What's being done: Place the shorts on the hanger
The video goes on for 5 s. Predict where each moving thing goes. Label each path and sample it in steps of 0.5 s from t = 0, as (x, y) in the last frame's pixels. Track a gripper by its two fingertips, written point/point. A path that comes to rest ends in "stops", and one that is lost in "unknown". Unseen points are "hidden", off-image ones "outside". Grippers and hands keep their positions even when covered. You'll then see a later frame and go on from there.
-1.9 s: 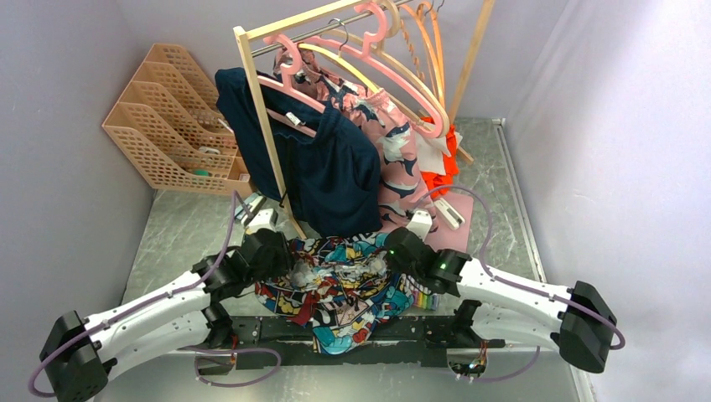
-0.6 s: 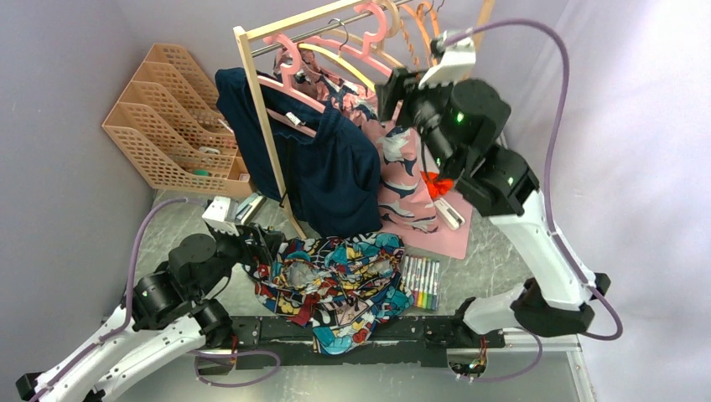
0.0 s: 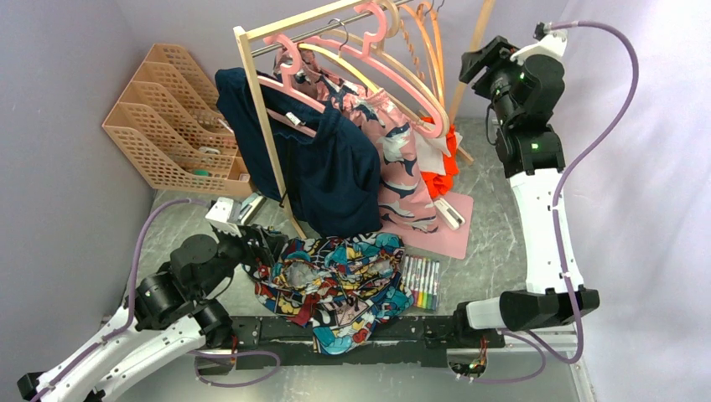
pink plastic hanger: (381, 69) (381, 69) (381, 69) (381, 68) (379, 65) (378, 65) (375, 64) (373, 63) (381, 66) (395, 70) (393, 71)
robot's right gripper: (464, 55)/(486, 65) (440, 71)/(459, 75) (415, 91)/(433, 88) (412, 98)/(430, 96) (409, 105)/(424, 104) (405, 112)/(412, 111) (401, 113)/(402, 113) (400, 109)/(401, 108) (410, 116)/(411, 115) (417, 110)/(418, 110) (409, 91)/(426, 86)

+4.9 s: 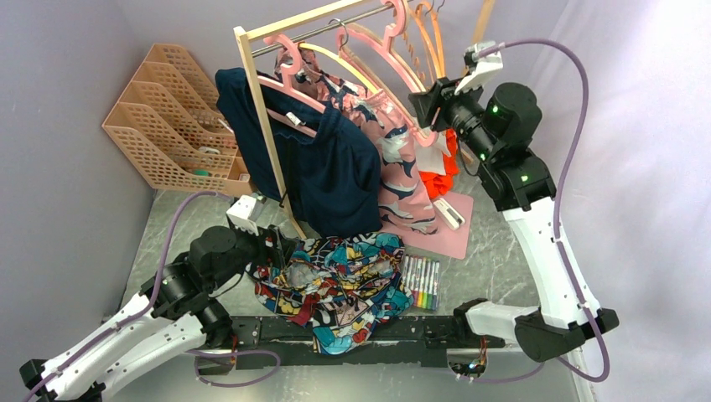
pink plastic hanger: (393, 71) (394, 72) (394, 73) (390, 69) (387, 65) (384, 61) (385, 59) (387, 60) (388, 60) (403, 72) (418, 96)
robot's right gripper: (410, 95)/(426, 90) (392, 70)/(409, 66) (389, 76)/(406, 72) (388, 80)/(397, 78) (384, 77)/(392, 76) (387, 80)/(387, 79) (387, 79)/(387, 78) (388, 79)/(389, 79) (386, 73)/(387, 73) (407, 87)/(408, 87) (427, 119)/(428, 119)

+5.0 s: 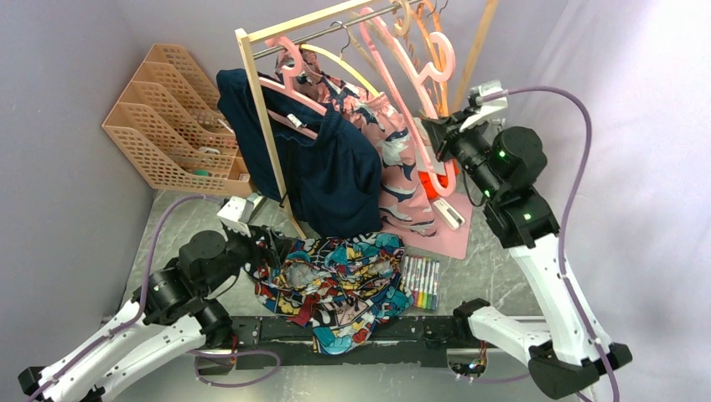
pink plastic hanger: (417, 96) (460, 114) (400, 161) (344, 212) (337, 252) (336, 272) (335, 279) (335, 278) (337, 280) stops
robot's left gripper: (267, 229)/(293, 239) (258, 227)/(286, 234) (196, 206)/(224, 208) (161, 182)/(187, 200) (279, 212)/(293, 250) (305, 250)/(308, 287) (314, 264)/(313, 294) (316, 279)/(316, 281) (321, 278)/(321, 279) stops
robot's right gripper: (425, 118)/(426, 118) (469, 141)/(470, 141) (447, 184)/(448, 183) (369, 219)/(369, 218) (360, 256)/(361, 255) (364, 274)/(364, 273) (363, 283)/(363, 282) (363, 284)/(363, 281) (353, 275)/(351, 252) (337, 282)/(337, 269) (334, 269)/(334, 268)

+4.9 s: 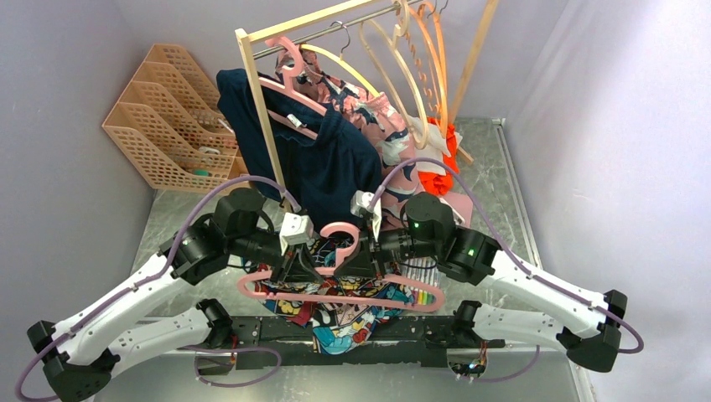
pink plastic hanger: (339, 283) (357, 277) (375, 274) (384, 272) (391, 272) (390, 275) (390, 275) (388, 275) (382, 274) (375, 273) (354, 270)
robot's left gripper: (323, 280)/(323, 281) (300, 232)/(308, 271) (266, 242)/(289, 248) (269, 272)/(293, 267) (279, 276)/(291, 274) (284, 276)/(288, 276) (276, 277)/(293, 275) (282, 274)/(283, 274) (282, 257)/(282, 257) (281, 254)/(282, 254) (289, 239)/(290, 239)
robot's right gripper: (334, 270)/(334, 270) (351, 257)/(351, 257) (376, 254)/(376, 254) (384, 250)/(384, 249) (382, 253)/(382, 253) (382, 257)/(382, 256) (382, 257)/(382, 256) (381, 259)/(382, 259) (370, 261)/(370, 261) (369, 262)/(369, 262) (339, 252)/(339, 251)

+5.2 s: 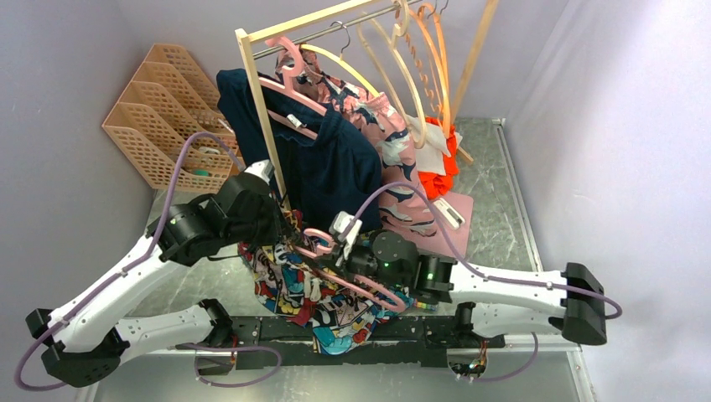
colorful comic print shorts: (321, 287) (310, 274) (295, 252) (283, 212) (291, 201) (309, 254) (313, 259) (312, 259) (311, 248) (311, 231) (307, 236)
pink plastic hanger: (337, 268) (313, 248) (300, 231) (317, 206) (351, 196) (354, 228) (355, 233) (356, 232) (360, 224) (366, 218) (364, 227)
robot's left gripper: (292, 234)/(293, 234) (293, 227)/(297, 227) (279, 209)/(300, 215) (166, 195)/(158, 243) (172, 181)/(186, 227) (181, 190)/(196, 228) (248, 193)/(263, 222) (265, 202)/(266, 203) (260, 216)/(260, 216) (269, 230)/(270, 235) (196, 198)/(208, 250)
robot's right gripper: (316, 255)/(316, 254) (296, 233)/(297, 233) (305, 219)/(306, 218) (330, 194)/(330, 193) (398, 193)/(398, 193) (374, 224)/(374, 223) (371, 225)/(371, 224) (365, 224)/(365, 223) (377, 208)/(377, 207) (379, 202)/(379, 202) (380, 215)/(380, 215)

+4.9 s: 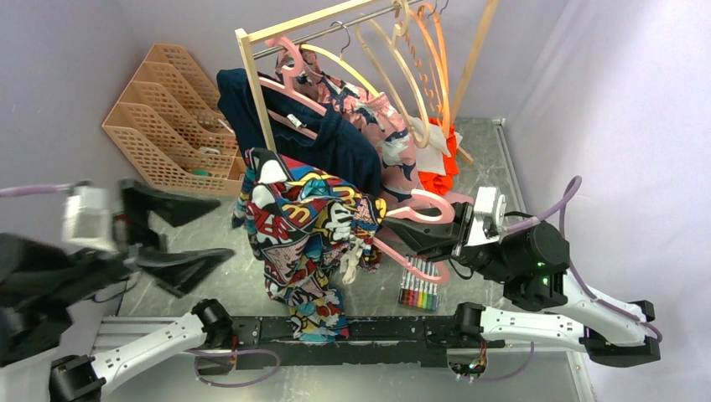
colorful comic print shorts: (308, 233) (304, 263) (301, 282) (298, 288) (295, 290) stops
pink plastic hanger: (364, 224) (362, 251) (358, 264) (355, 267) (352, 266) (347, 263) stops
robot's left gripper: (221, 203)/(233, 249) (249, 173)/(258, 230) (305, 198)/(307, 246) (317, 232)/(317, 250) (320, 249)/(320, 251) (328, 239)/(328, 240) (319, 215)/(316, 261) (316, 220)/(316, 264) (323, 228)/(323, 264) (333, 255)/(332, 258) (329, 263)/(329, 266)
robot's right gripper: (379, 212)/(380, 212) (375, 240)/(375, 239) (365, 252)/(365, 252) (354, 256)/(354, 255) (355, 253)/(355, 253) (340, 250)/(340, 250) (341, 248)/(341, 248) (341, 244)/(342, 244) (343, 247)/(343, 246) (340, 248)/(340, 247) (337, 256)/(337, 256)

